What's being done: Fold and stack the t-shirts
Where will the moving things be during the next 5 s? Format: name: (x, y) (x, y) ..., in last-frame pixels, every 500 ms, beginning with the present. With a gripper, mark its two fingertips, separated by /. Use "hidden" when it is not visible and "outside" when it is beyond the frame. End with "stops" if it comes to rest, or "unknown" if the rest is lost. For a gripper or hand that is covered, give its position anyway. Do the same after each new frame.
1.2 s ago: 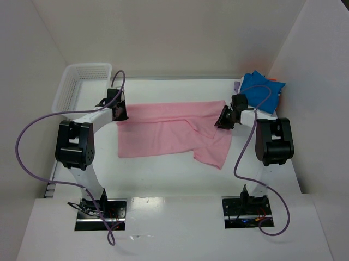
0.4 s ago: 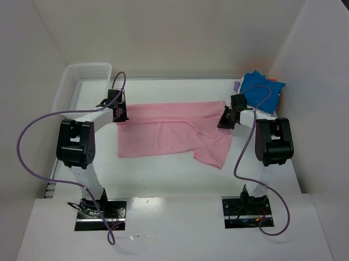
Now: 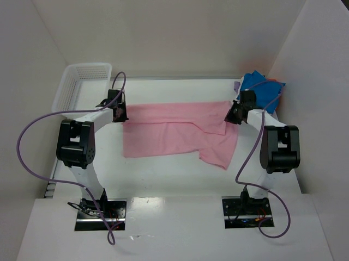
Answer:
pink t-shirt: (182, 130) (183, 130) (183, 130) (184, 130) (184, 130) (184, 130) (184, 130) (184, 130) (184, 130) (180, 129) (170, 126)
robot's left gripper: (123, 120)/(123, 120) (125, 123)/(125, 123) (127, 123)/(127, 123) (131, 123)/(131, 123) (124, 122)/(124, 122) (121, 123)/(121, 123) (115, 102)/(128, 101) (143, 113)/(143, 113) (137, 111)/(137, 111) (129, 111)/(129, 111) (118, 106)/(118, 106)
robot's right gripper: (226, 119)/(226, 119) (226, 121)/(226, 121) (221, 125)/(227, 128) (223, 128)/(223, 128) (228, 128)/(228, 128) (228, 128)/(228, 128) (226, 103)/(236, 108) (241, 87)/(242, 88) (244, 89)/(246, 90) (243, 91)/(247, 93) (242, 94)/(246, 96)

